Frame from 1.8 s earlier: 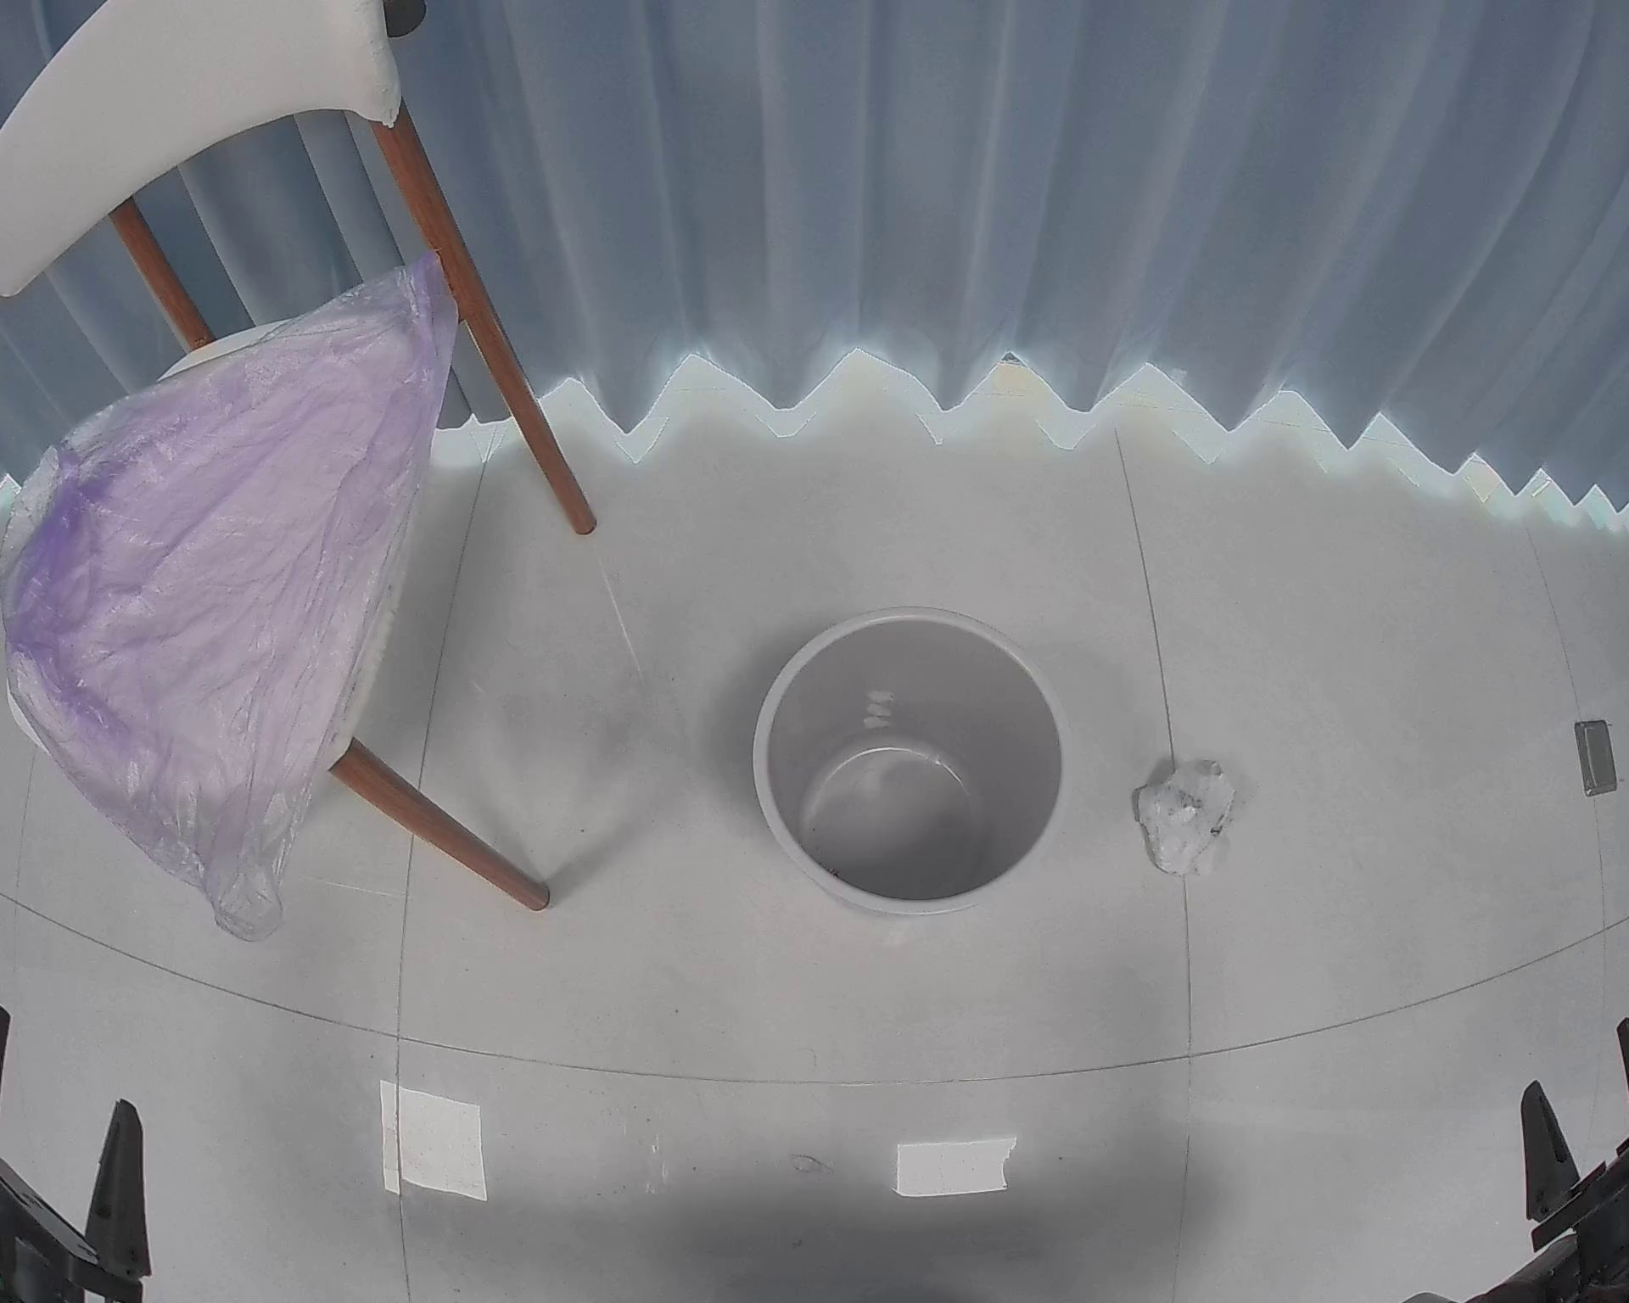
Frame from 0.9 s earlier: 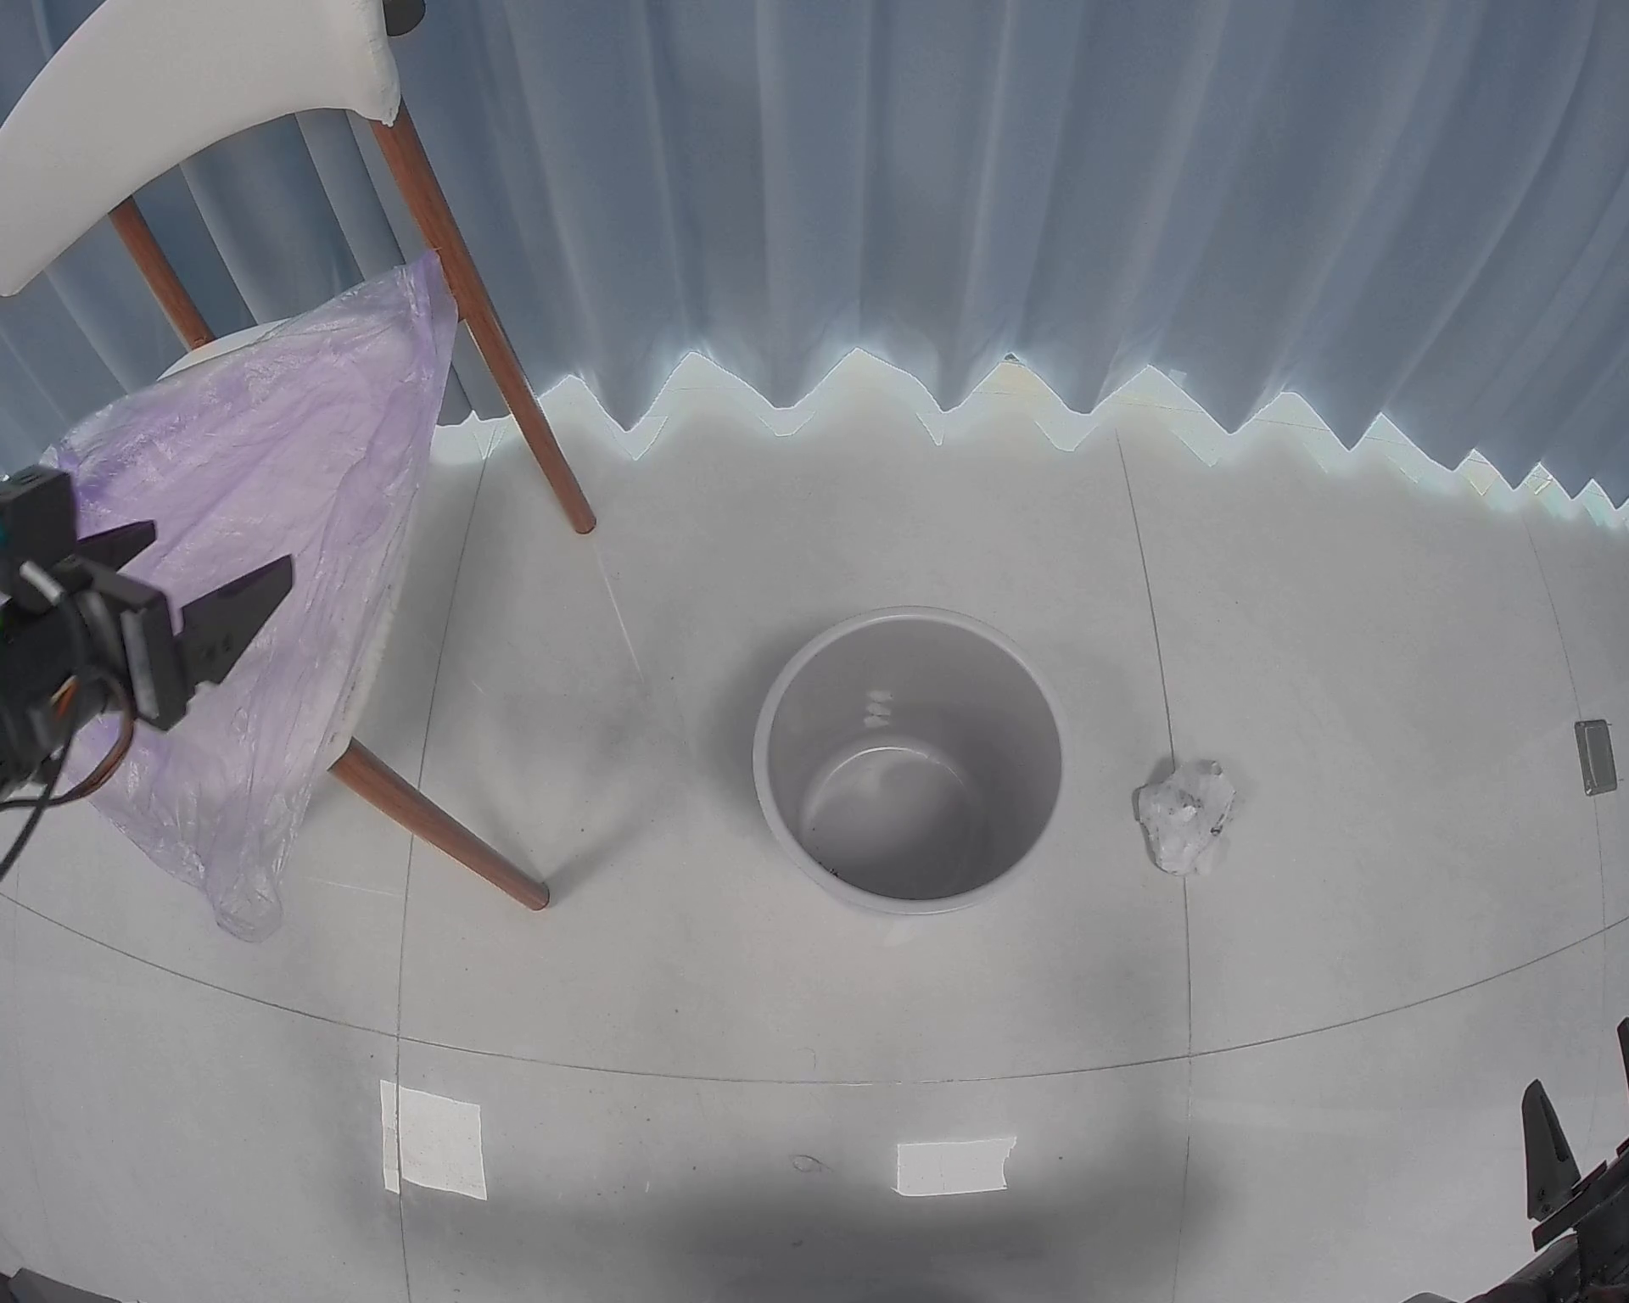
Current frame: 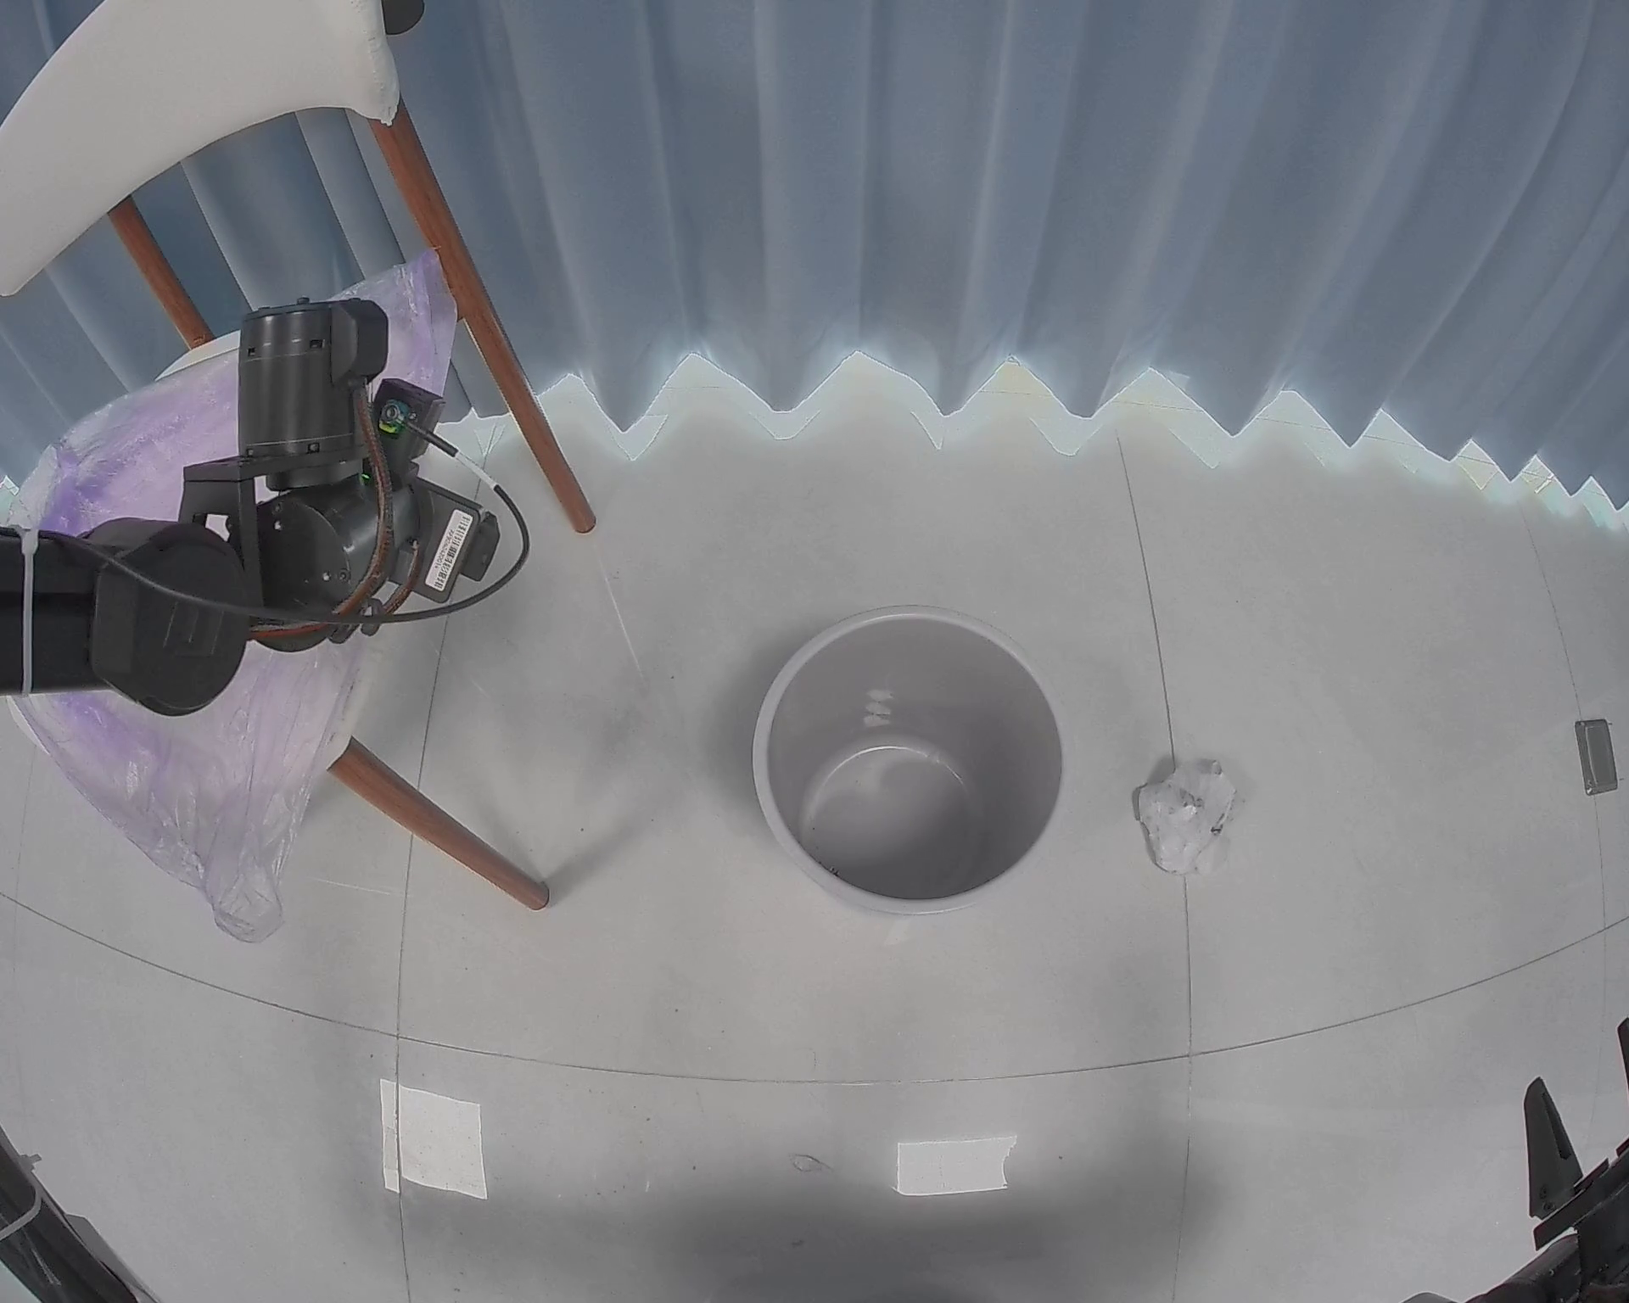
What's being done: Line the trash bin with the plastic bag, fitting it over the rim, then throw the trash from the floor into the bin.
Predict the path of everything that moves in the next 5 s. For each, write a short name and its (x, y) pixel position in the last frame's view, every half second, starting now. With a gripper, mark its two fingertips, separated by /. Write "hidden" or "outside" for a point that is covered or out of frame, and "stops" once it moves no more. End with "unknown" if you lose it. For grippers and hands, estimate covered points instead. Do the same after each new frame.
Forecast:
purple plastic bag: (224, 590) (229, 590) (338, 617) (446, 643) (555, 669) (692, 708) (797, 682) (812, 669) (890, 673) (943, 725) (940, 803)
robot's left gripper: (348, 461)/(480, 521) (366, 492)/(410, 515) (385, 503)/(393, 505) (510, 439)/(520, 438) (765, 419)/(780, 418) (924, 428)/(942, 427) (790, 476)/(803, 477) (797, 384)/(808, 385) (1091, 382)/(1104, 383) (993, 559)/(1005, 560) (1086, 719)/(1099, 719)

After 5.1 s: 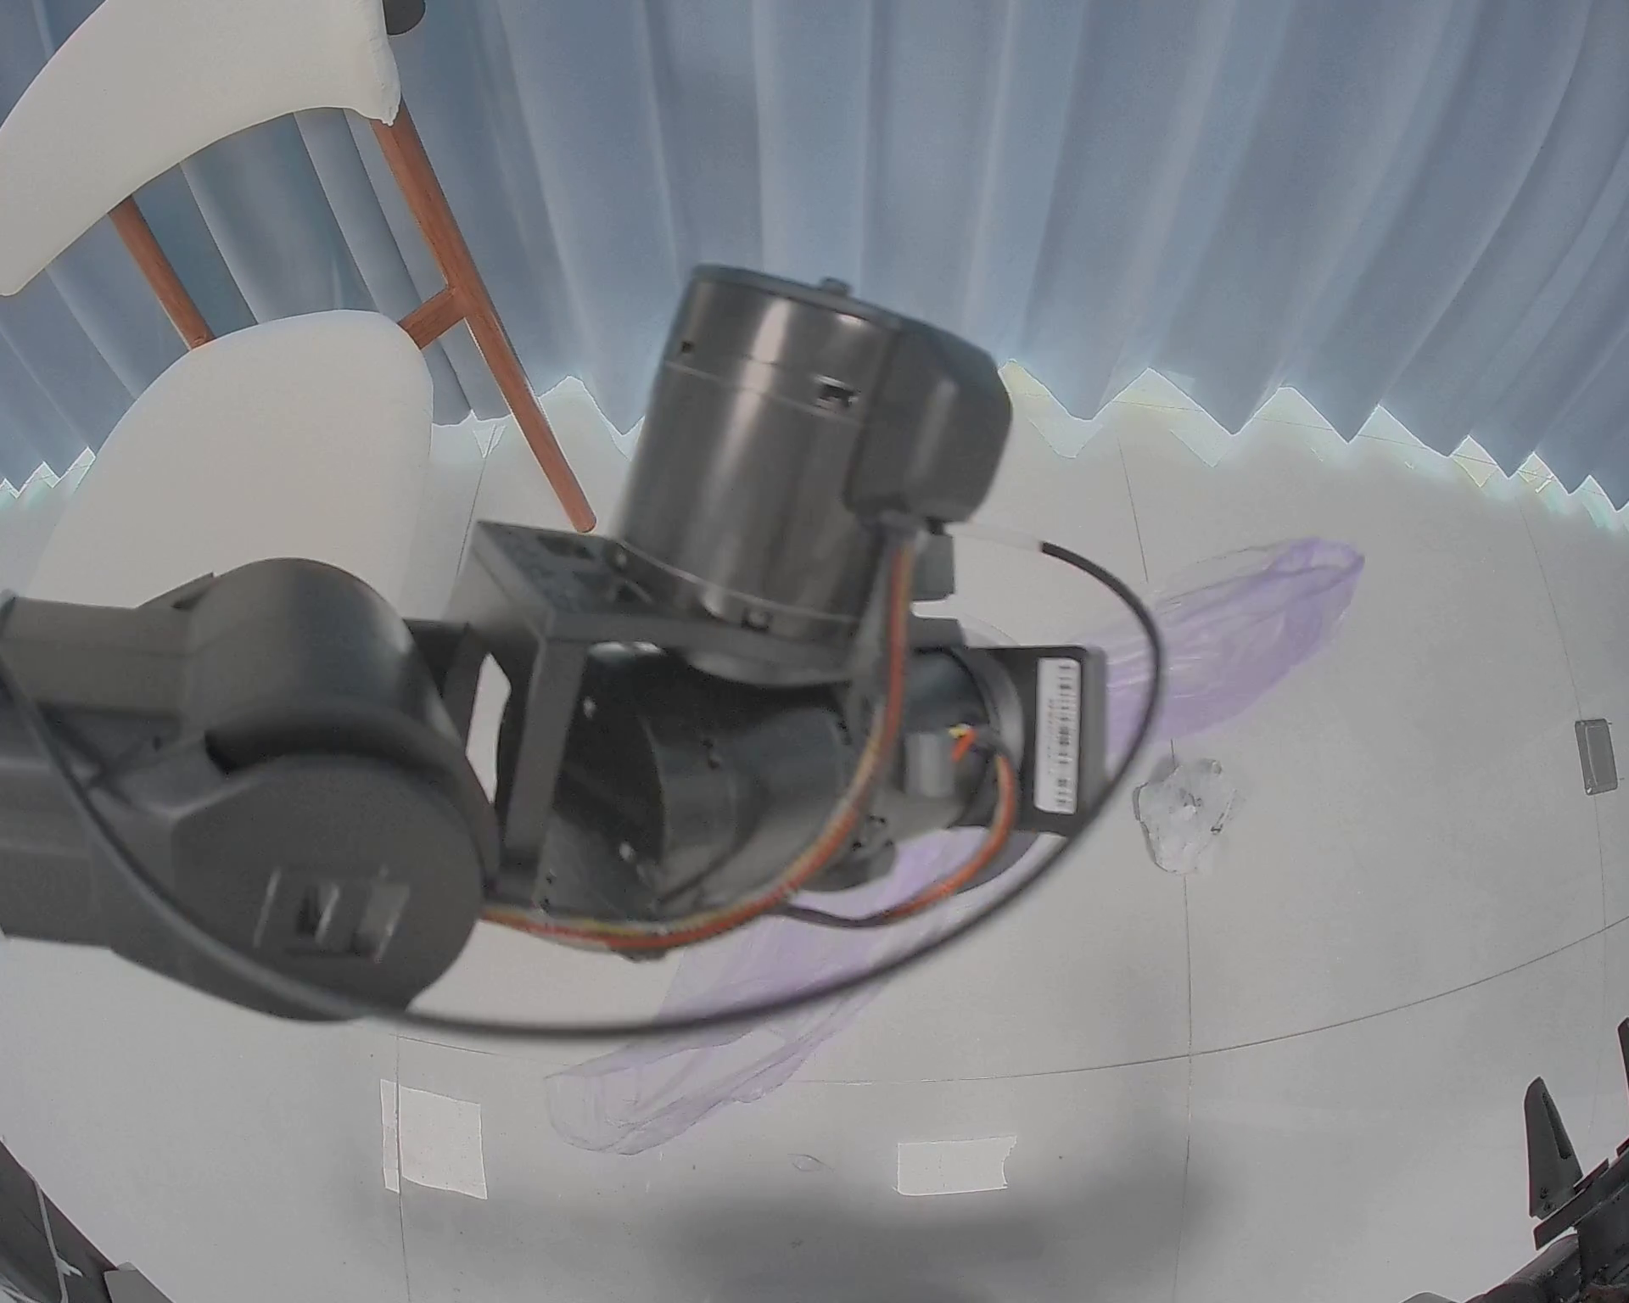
purple plastic bag: (937, 819) (878, 697) (869, 714) (883, 728) (904, 761) (932, 776) (936, 776) (934, 774) (934, 777) (929, 785) (919, 798)
robot's left gripper: (1032, 702)/(1044, 702) (819, 516)/(829, 518) (872, 497)/(881, 498) (933, 618)/(940, 621) (940, 763)/(947, 768) (940, 773)/(947, 779) (955, 765)/(962, 771) (953, 757)/(960, 762) (949, 762)/(956, 768) (934, 758)/(941, 764) (905, 748)/(912, 753)
robot's right gripper: (1538, 1085)/(1622, 1032) (1536, 1088)/(1621, 1032) (1534, 1089)/(1621, 1032) (1534, 1089)/(1621, 1032) (1534, 1090)/(1618, 1033) (1589, 938)/outside (1351, 775)/(1418, 815) (1034, 678)/(1134, 760) (1052, 663)/(1146, 744) (1099, 654)/(1189, 735) (1111, 692)/(1205, 767)

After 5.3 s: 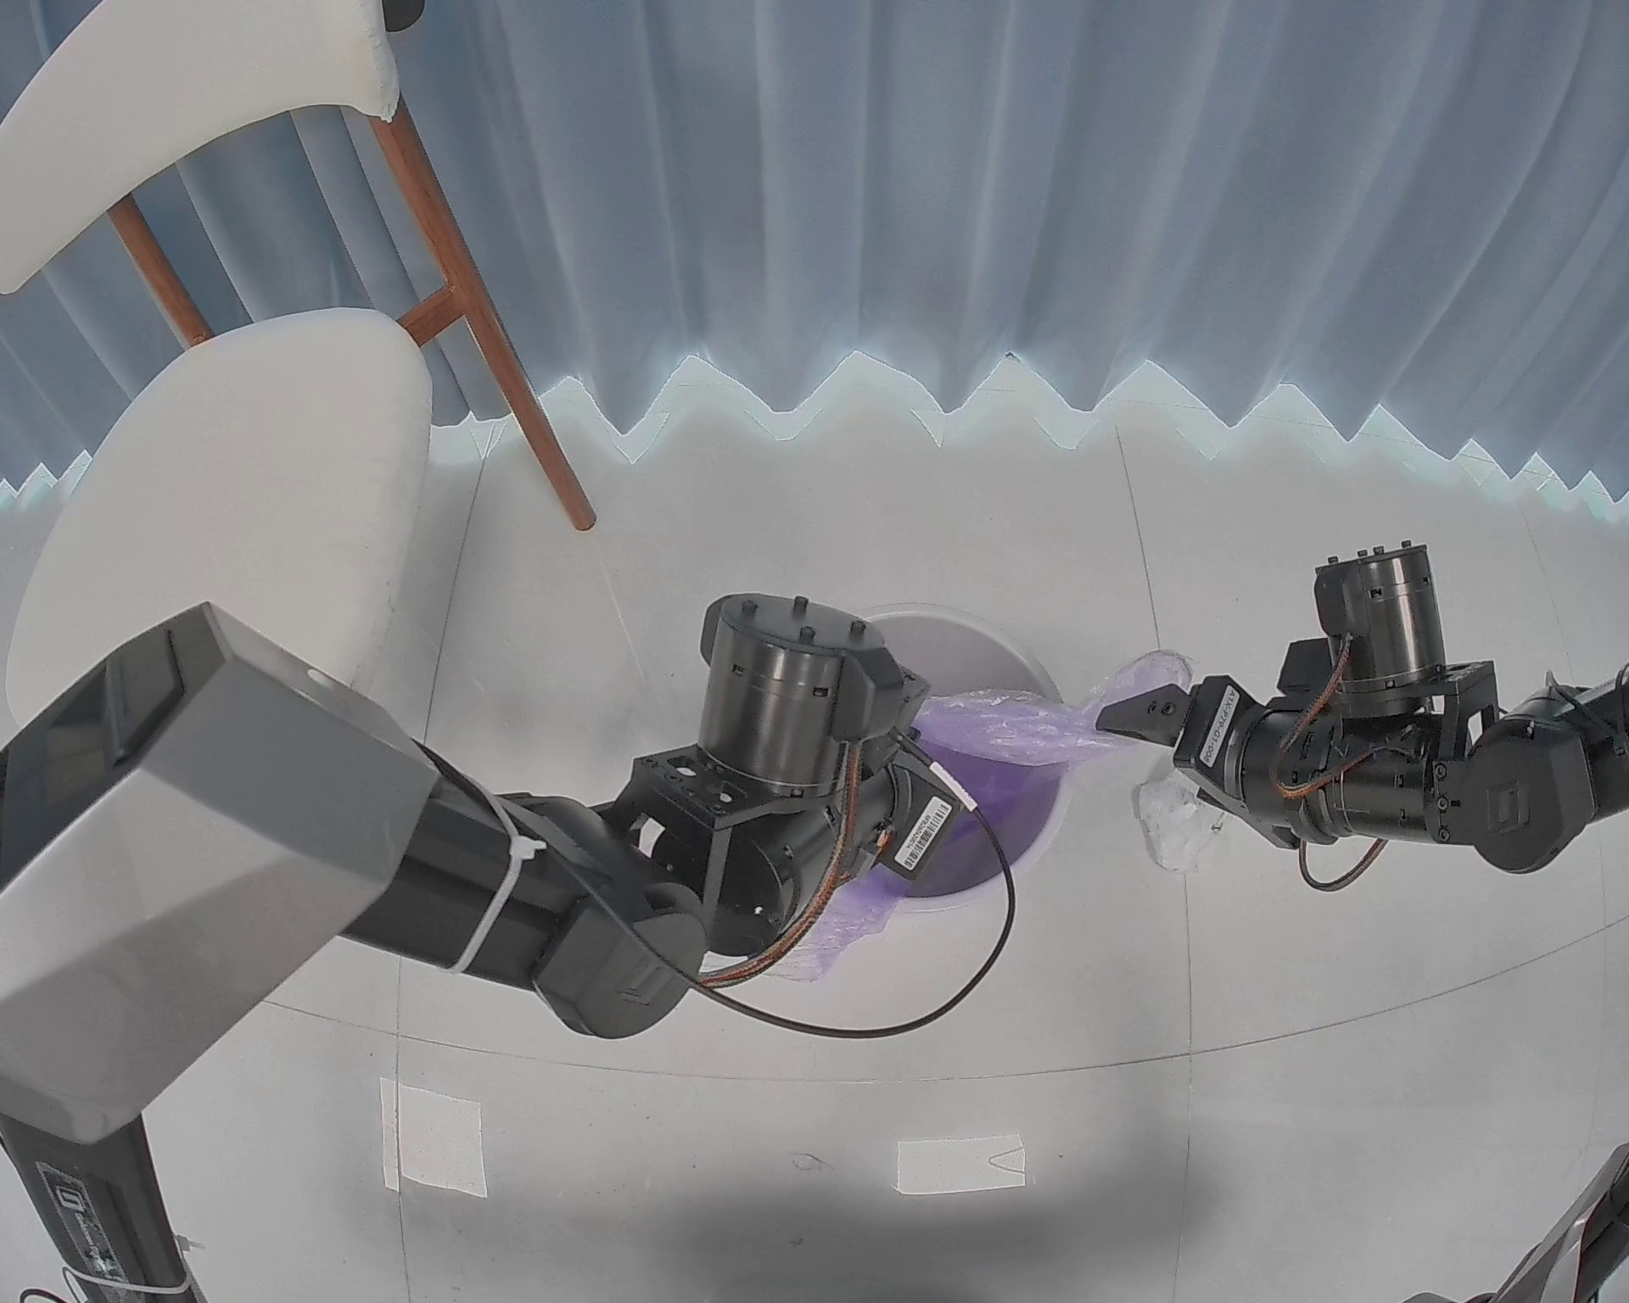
purple plastic bag: (916, 804) (914, 799) (896, 799) (896, 804) (905, 764) (901, 762) (896, 778) stops
robot's left gripper: (900, 727)/(907, 731) (914, 716)/(921, 721) (920, 719)/(929, 724) (912, 717)/(920, 722) (877, 671)/(987, 725) (838, 625)/(1028, 681) (742, 689)/(913, 759) (639, 836)/(763, 947) (708, 787)/(840, 889) (730, 715)/(866, 792) (682, 643)/(824, 693)
robot's right gripper: (1108, 727)/(1205, 797) (1107, 702)/(1203, 768) (1103, 662)/(1171, 712) (1134, 668)/(1140, 672) (1086, 532)/(1091, 535) (1087, 529)/(1091, 531) (1102, 576)/(1105, 578) (1109, 570)/(1112, 572) (1111, 564)/(1115, 566) (1117, 558)/(1121, 560) (1110, 586)/(1114, 588)

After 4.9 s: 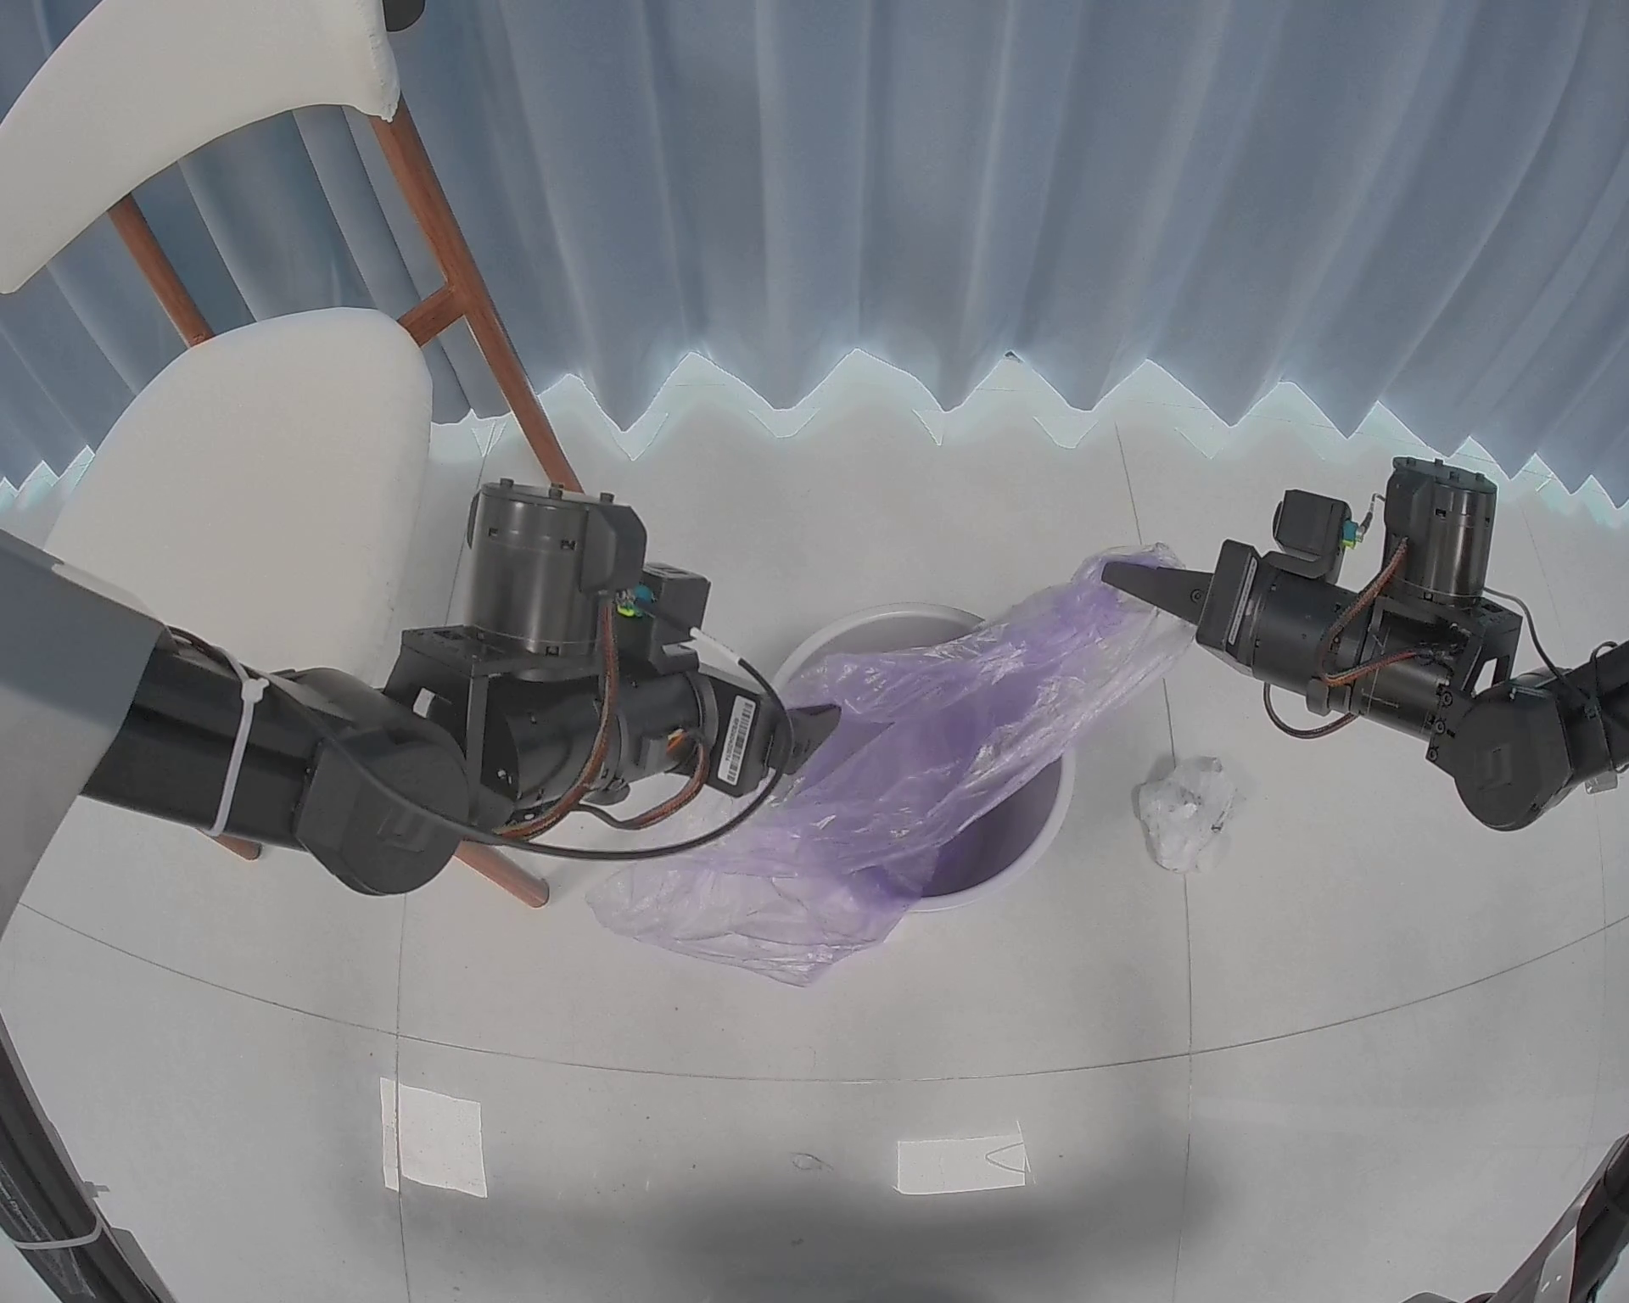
purple plastic bag: (891, 776) (886, 771) (891, 764) (905, 747) (914, 743) (922, 739) (916, 730) (916, 701) (909, 692) (900, 688) (897, 714)
robot's left gripper: (688, 656)/(828, 710) (677, 714)/(812, 770) (709, 714)/(812, 754) (814, 709)/(821, 710) (813, 689)/(821, 689) (831, 692)/(839, 693) (815, 678)/(823, 678) (733, 642)/(741, 642) (692, 731)/(700, 729) (711, 662)/(717, 660) (640, 873)/(646, 872)
robot's right gripper: (1112, 581)/(1116, 584) (1111, 575)/(1114, 577) (1117, 562)/(1121, 564) (1109, 545)/(1138, 561) (1122, 659)/(1183, 717) (1090, 659)/(1148, 716) (1071, 712)/(1075, 716) (1154, 638)/(1157, 642) (1140, 673)/(1144, 675) (1095, 637)/(1099, 638) (1107, 610)/(1111, 612)

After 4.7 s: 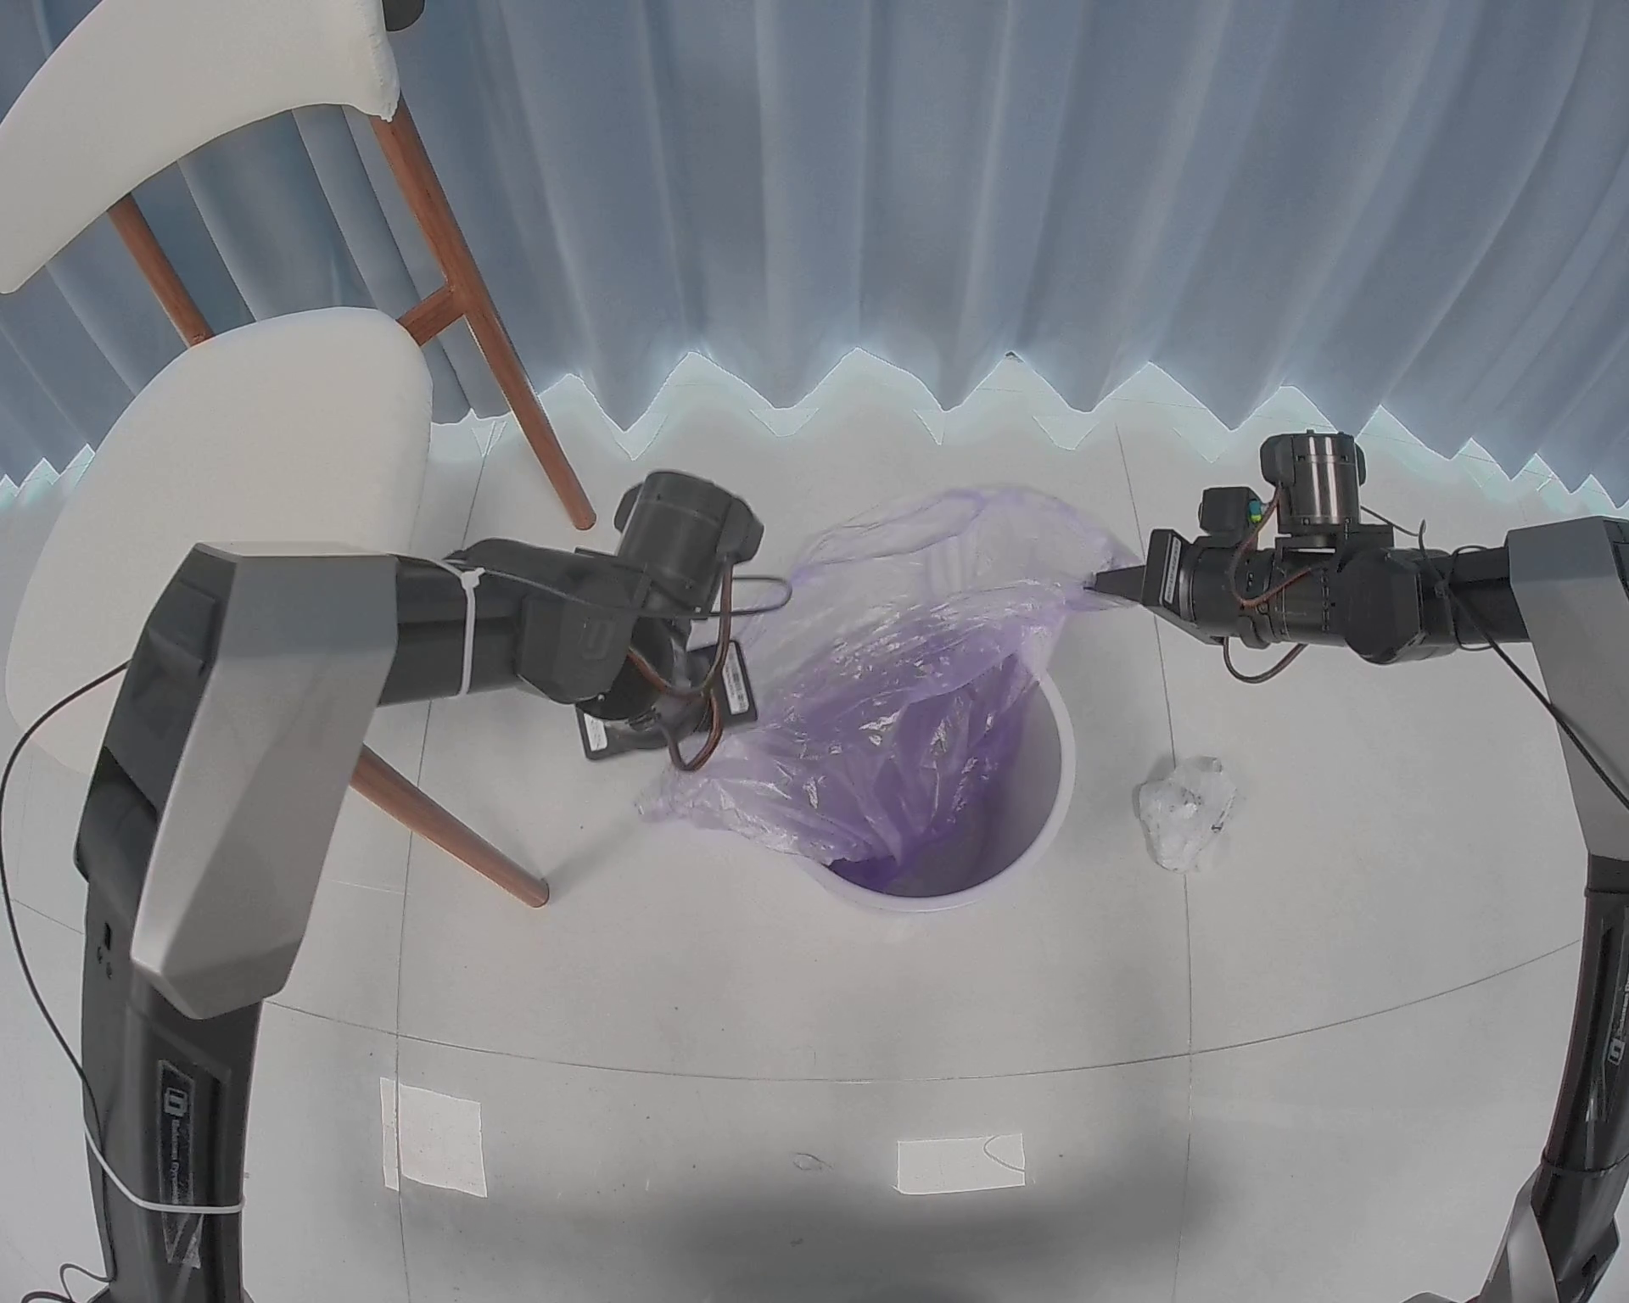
purple plastic bag: (896, 687) (898, 732) (893, 780) (895, 795) stops
robot's left gripper: (684, 718)/(691, 716) (644, 891)/(649, 890) (642, 920)/(648, 919) (577, 947)/(716, 960) (625, 888)/(771, 905) (724, 851)/(857, 883) (721, 839)/(868, 907) (479, 901)/(663, 997) (696, 654)/(869, 677) (794, 519)/(936, 544) (806, 654)/(929, 700)
robot's right gripper: (1092, 591)/(1096, 593) (1111, 604)/(1116, 606) (1118, 549)/(1122, 552) (1083, 540)/(1158, 590) (1072, 626)/(1157, 676) (1000, 693)/(1105, 732) (1040, 701)/(1141, 743) (1058, 705)/(1157, 746) (1069, 705)/(1166, 746) (1094, 704)/(1191, 745) (1107, 699)/(1202, 746)

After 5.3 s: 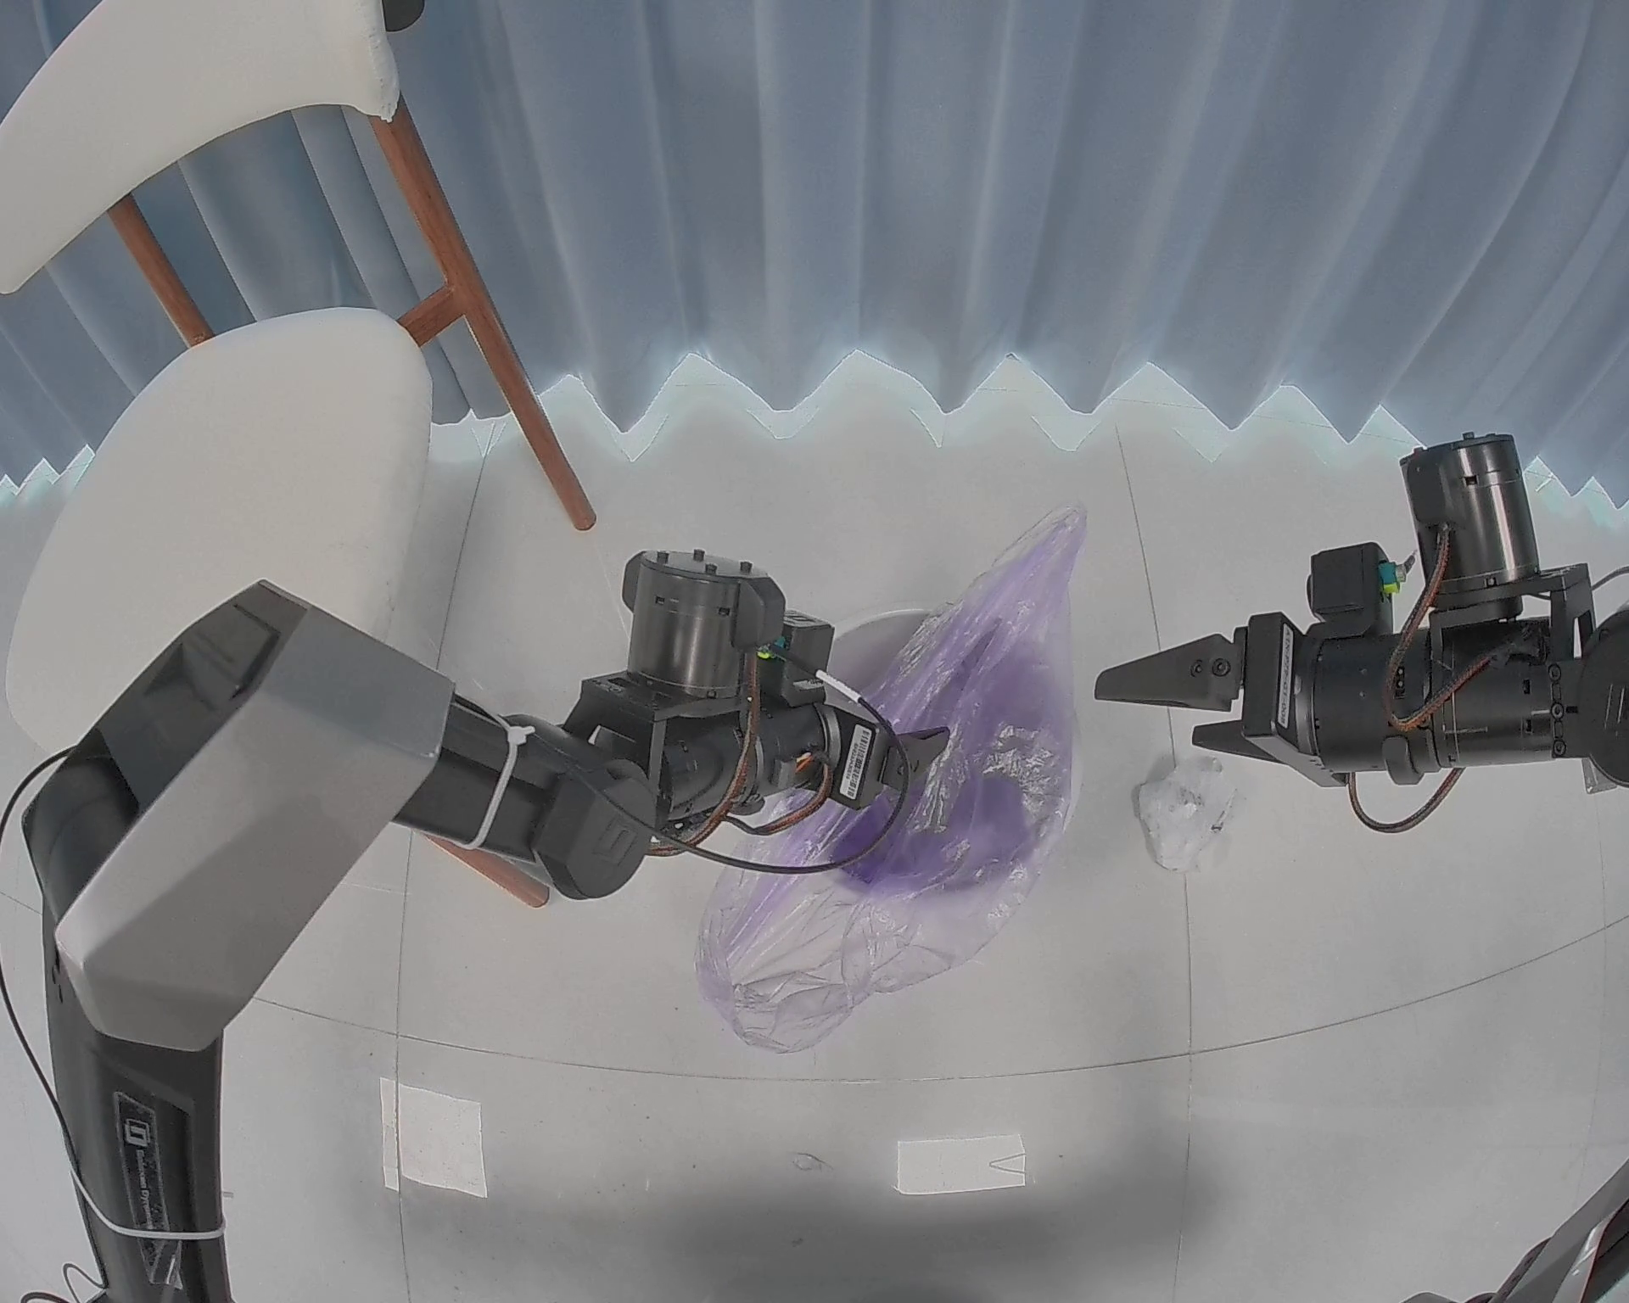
purple plastic bag: (904, 794) (901, 791) (891, 774) (883, 766) (885, 766) (887, 756) (892, 737) (901, 716) (910, 695) (918, 707) (921, 728)
robot's left gripper: (820, 682)/(938, 732) (865, 699)/(893, 710) (867, 658)/(873, 659) (870, 590)/(876, 591) (887, 585)/(893, 586) (875, 580)/(882, 581) (793, 577)/(800, 577) (692, 611)/(699, 611) (704, 583)/(710, 582) (706, 635)/(712, 635) (691, 754)/(696, 754)
robot's right gripper: (1107, 697)/(1202, 744) (1076, 759)/(1176, 794) (1026, 757)/(1145, 789) (952, 719)/(1084, 748) (921, 734)/(1048, 757) (975, 688)/(982, 690) (1052, 669)/(1059, 671) (1156, 598)/(1161, 600) (1135, 592)/(1140, 593) (1135, 641)/(1140, 642) (1118, 729)/(1123, 731)

